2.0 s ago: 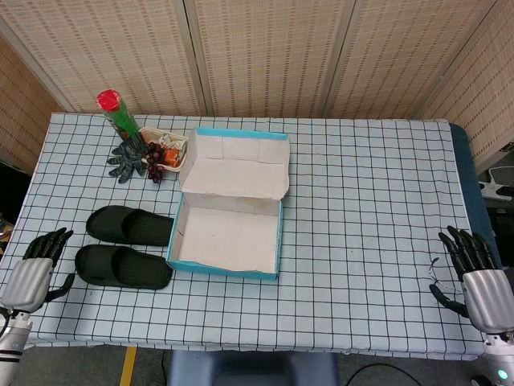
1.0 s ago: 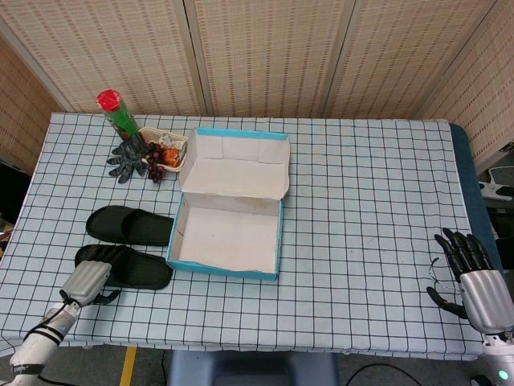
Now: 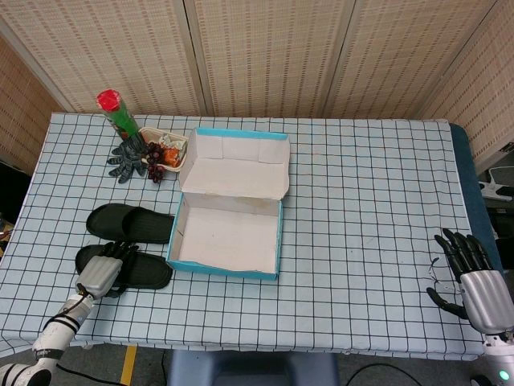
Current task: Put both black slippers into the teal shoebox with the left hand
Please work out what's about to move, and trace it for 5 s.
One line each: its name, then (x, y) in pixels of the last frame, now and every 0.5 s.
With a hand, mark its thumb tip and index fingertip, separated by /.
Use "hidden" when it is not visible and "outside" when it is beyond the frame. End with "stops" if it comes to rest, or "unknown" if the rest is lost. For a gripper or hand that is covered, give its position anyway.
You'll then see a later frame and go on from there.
black slipper: (124, 267) (120, 265) (112, 263) (116, 235) (141, 205) (210, 213) (224, 218) (231, 220) (226, 222) (224, 227) (222, 229)
left robot hand: (124, 287)/(138, 246) (121, 285)/(131, 249) (115, 283)/(121, 245) (117, 257)/(123, 217) (134, 229)/(145, 185) (204, 234)/(215, 192) (224, 237)/(234, 199) (234, 238)/(241, 203) (229, 239)/(234, 208) (227, 243)/(236, 212) (224, 245)/(243, 202)

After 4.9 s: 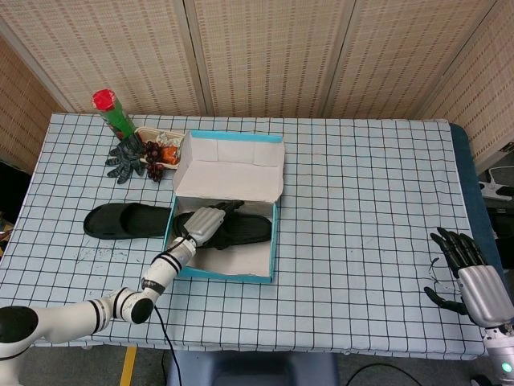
black slipper: (130, 221) (130, 221) (130, 221) (130, 221) (130, 221) (130, 221) (131, 221) (133, 223) (120, 199) (121, 193) (166, 202)
left robot hand: (226, 245)/(243, 203) (218, 243)/(239, 199) (202, 235)/(230, 188) (130, 235)/(148, 175) (117, 242)/(122, 200) (112, 246)/(116, 206) (122, 245)/(124, 206) (119, 242)/(125, 209) (105, 222)/(110, 185) (106, 216)/(111, 178) (145, 224)/(153, 185)
right robot hand: (425, 288)/(430, 234) (424, 289)/(430, 236) (424, 289)/(430, 236) (425, 291)/(433, 237) (407, 301)/(411, 245) stops

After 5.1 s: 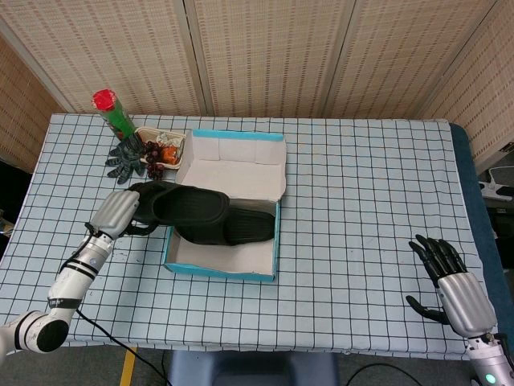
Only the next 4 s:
black slipper: (225, 226) (225, 226) (225, 226) (223, 226) (221, 224) (217, 222) (219, 217) (225, 214) (227, 214)
black slipper: (177, 204) (207, 227) (218, 248) (218, 259) (216, 257) (210, 256) (211, 250) (216, 247) (218, 247)
left robot hand: (155, 226)/(163, 187) (180, 243)/(190, 205) (190, 261)/(204, 224) (190, 270)/(204, 235) (189, 267)/(201, 236) (186, 263)/(198, 237) (189, 259)/(200, 229) (187, 252)/(204, 211) (130, 256)/(135, 210)
right robot hand: (406, 297)/(410, 243) (408, 297)/(411, 242) (410, 296)/(413, 242) (412, 296)/(417, 242) (412, 296)/(417, 242) (411, 297)/(415, 243) (411, 298)/(415, 244) (413, 298)/(417, 244) (419, 294)/(425, 241)

